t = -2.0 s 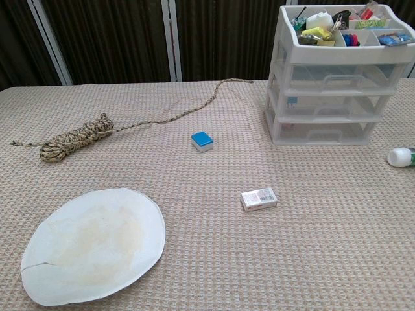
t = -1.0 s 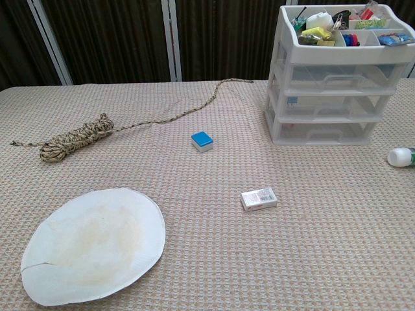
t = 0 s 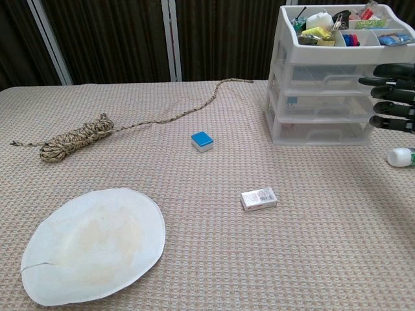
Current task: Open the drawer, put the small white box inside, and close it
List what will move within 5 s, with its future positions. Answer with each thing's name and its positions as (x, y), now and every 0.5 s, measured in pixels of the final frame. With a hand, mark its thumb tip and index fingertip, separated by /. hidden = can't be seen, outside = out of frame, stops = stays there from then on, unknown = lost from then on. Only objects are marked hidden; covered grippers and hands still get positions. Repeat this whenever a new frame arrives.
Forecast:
clear plastic drawer: (337, 73) (337, 73) (337, 73) (337, 73) (337, 73) (335, 74) (333, 78) (328, 85) (331, 85) stops
white plastic drawer organizer: (333, 76) (333, 76) (333, 76) (333, 76) (333, 76) (332, 77) (329, 78) (323, 78) (326, 81) stops
black and grey robot hand: (375, 73)/(360, 80) (351, 78)/(341, 88) (345, 77)/(337, 86) (341, 77)/(331, 85) (338, 79)/(329, 85) (332, 79)/(323, 84) (329, 85)/(319, 89) (324, 96)/(313, 99) (333, 97)/(321, 101) (352, 93)/(339, 90) (375, 97)/(364, 79)

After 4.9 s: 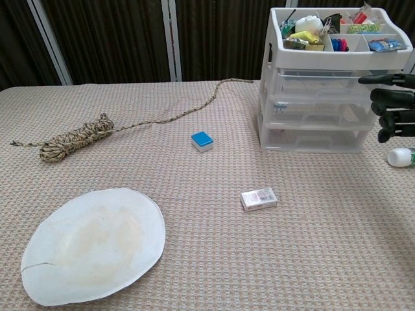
clear plastic drawer: (333, 85) (333, 85) (333, 85) (333, 87) (335, 90) (340, 98) stops
black and grey robot hand: (372, 97)/(359, 80) (388, 101)/(381, 72) (389, 93)/(386, 65) (378, 105)/(372, 88) (381, 109)/(375, 93) (390, 118)/(383, 100) (393, 123)/(392, 78) (371, 142)/(362, 72) (339, 181)/(322, 118) (311, 201)/(296, 153) (290, 205)/(282, 169)

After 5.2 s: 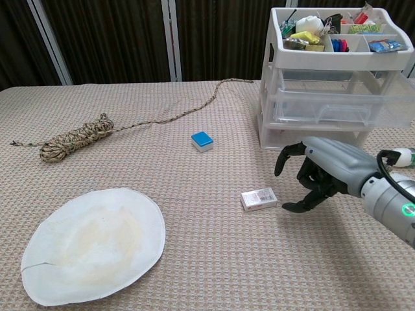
small white box: (259, 200) (259, 200) (259, 200) (260, 197) (268, 181) (297, 124) (336, 68) (364, 57) (348, 100) (344, 110) (344, 110)
black and grey robot hand: (283, 206)/(277, 174) (276, 211)/(268, 178) (266, 211)/(260, 183) (264, 209)/(262, 185) (270, 191)/(272, 170) (299, 136)/(302, 113) (337, 79)/(342, 56) (367, 64)/(370, 40) (375, 61)/(376, 25) (377, 71)/(380, 42) (359, 137)/(372, 122)

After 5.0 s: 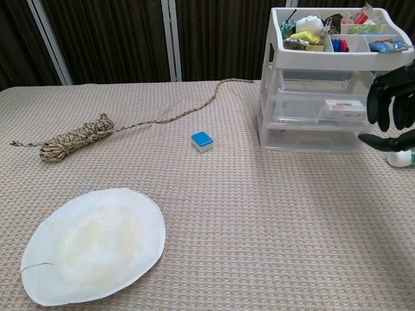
small white box: (344, 110) (344, 110) (344, 110) (344, 110) (344, 110) (343, 109) (342, 107) (339, 98) (335, 87) stops
clear plastic drawer: (340, 99) (340, 99) (340, 99) (340, 99) (340, 99) (339, 97) (338, 95) (334, 87) (329, 79) stops
black and grey robot hand: (359, 137)/(372, 122) (356, 177)/(355, 153) (363, 204)/(348, 142) (383, 203)/(361, 125) (398, 196)/(369, 121) (391, 193)/(360, 121) (372, 187)/(343, 118) (361, 175)/(333, 110) (359, 160)/(335, 97) (361, 164)/(337, 100) (392, 183)/(371, 98)

